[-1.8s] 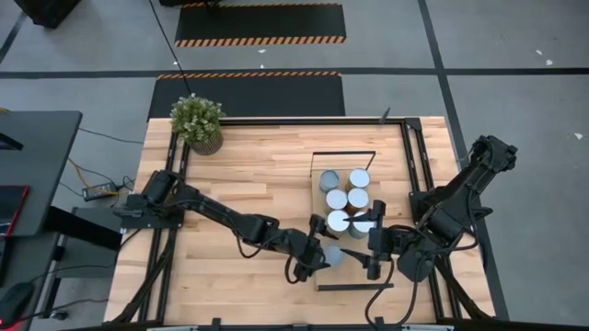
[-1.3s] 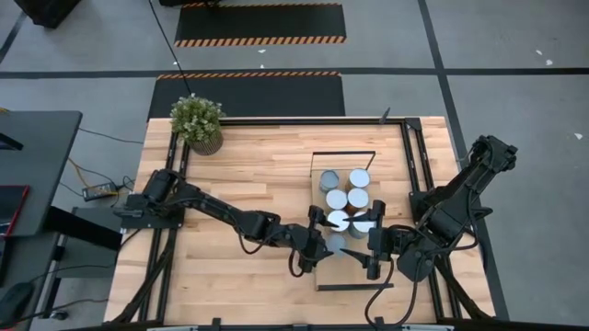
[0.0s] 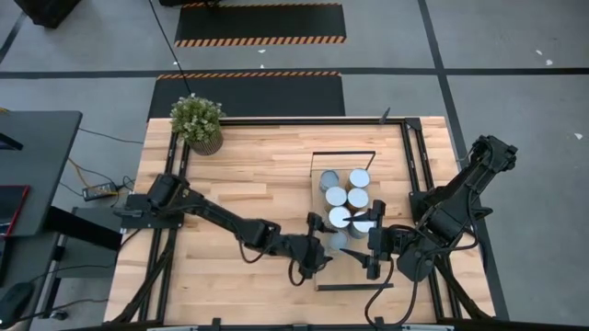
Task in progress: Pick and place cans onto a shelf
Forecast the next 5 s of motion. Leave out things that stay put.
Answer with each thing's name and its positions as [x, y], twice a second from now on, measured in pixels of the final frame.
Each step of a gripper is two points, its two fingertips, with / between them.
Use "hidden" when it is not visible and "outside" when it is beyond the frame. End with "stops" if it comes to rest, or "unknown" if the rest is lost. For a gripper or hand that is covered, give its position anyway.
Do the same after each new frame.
robot's left gripper: [337, 232]/[333, 257] [316, 222]/[312, 247] [294, 206]/[295, 231] [277, 186]/[281, 214] [269, 183]/[274, 210] [266, 179]/[272, 206] stops
robot's right gripper: [340, 248]/[343, 220] [343, 247]/[346, 219] [349, 243]/[353, 218] [382, 246]/[392, 225] [394, 267]/[407, 249] [413, 277]/[421, 256] [412, 277]/[415, 254] [415, 274]/[418, 249] [421, 278]/[425, 252] [415, 279]/[418, 253] [414, 280]/[417, 256]

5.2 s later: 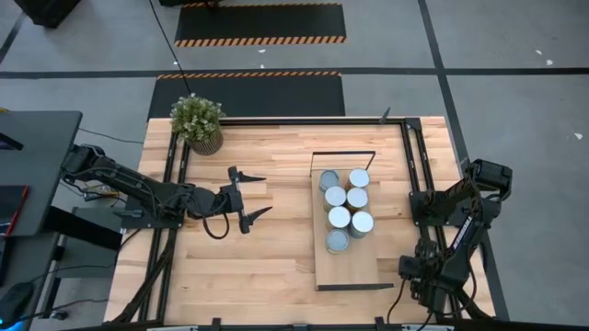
short can with blue-grey lid: hidden hidden hidden hidden hidden [343, 268] [338, 268] [332, 270] stops
robot's left gripper: [266, 179]/[272, 206] [268, 182]/[272, 210] [268, 182]/[272, 210] [267, 182]/[272, 210] [267, 183]/[271, 211] [262, 185]/[265, 213] stops
robot's right gripper: [412, 280]/[415, 257] [416, 279]/[420, 258] [393, 261]/[404, 242] [367, 258]/[379, 240] [345, 263]/[361, 252] [335, 272]/[353, 264] [328, 271]/[347, 264] [323, 271]/[343, 263] [326, 270]/[346, 261] [325, 263]/[343, 253] [310, 261]/[326, 252]

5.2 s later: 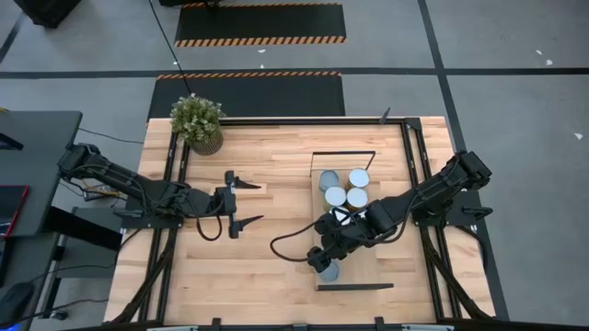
robot's left gripper: [261, 187]/[264, 215] [264, 195]/[264, 224] [267, 204]/[264, 231] [285, 220]/[285, 246] [305, 230]/[305, 256] [318, 247]/[316, 273] [320, 249]/[320, 276] [320, 240]/[322, 266] [323, 248]/[322, 275] [321, 236]/[321, 262] [304, 224]/[304, 251]
robot's right gripper: [309, 263]/[324, 253] [324, 246]/[333, 227] [339, 225]/[344, 203] [351, 219]/[352, 199] [354, 203]/[353, 187] [367, 189]/[365, 176] [371, 185]/[370, 173] [373, 190]/[372, 178] [380, 189]/[378, 177] [377, 193]/[375, 181] [373, 198]/[370, 186]

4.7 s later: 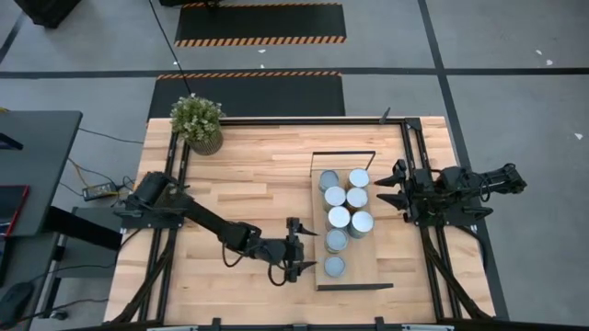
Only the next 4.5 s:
robot's left gripper: [318, 235]/[317, 261] [291, 214]/[294, 241] [251, 184]/[258, 210] [229, 171]/[237, 195] [227, 176]/[233, 199] [226, 184]/[227, 209] stops

